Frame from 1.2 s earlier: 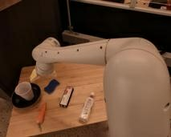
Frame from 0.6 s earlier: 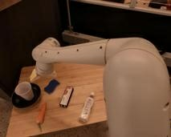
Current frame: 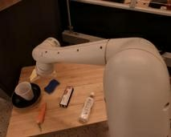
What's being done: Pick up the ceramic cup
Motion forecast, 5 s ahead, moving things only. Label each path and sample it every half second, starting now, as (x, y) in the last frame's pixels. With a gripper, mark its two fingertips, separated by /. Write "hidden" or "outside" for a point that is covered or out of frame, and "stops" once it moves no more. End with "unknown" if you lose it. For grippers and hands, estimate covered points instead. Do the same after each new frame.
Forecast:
white cup: (25, 91) (25, 91) (25, 91) (25, 91) (25, 91) (25, 91) (25, 91) (24, 92) (22, 93) (23, 92) (34, 88)
robot's right gripper: (32, 80)/(53, 75) (32, 80)/(53, 75) (32, 80)/(53, 75) (31, 84)/(50, 81) (29, 87)/(47, 86) (28, 85)/(47, 85) (24, 86)/(43, 86) (25, 87)/(35, 87) (24, 88)/(31, 88) (28, 88)/(30, 88) (41, 84)/(42, 85)

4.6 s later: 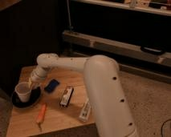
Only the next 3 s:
white cup: (23, 92) (37, 87) (37, 83) (27, 73) (21, 66) (25, 65) (29, 65)
black bowl: (26, 96) (27, 96) (31, 95) stops
robot's right gripper: (30, 87)/(31, 87) (44, 84)/(45, 84) (45, 81)/(46, 81) (32, 68)/(33, 68) (28, 61)/(29, 61) (29, 61)/(30, 61) (45, 63)/(46, 63)

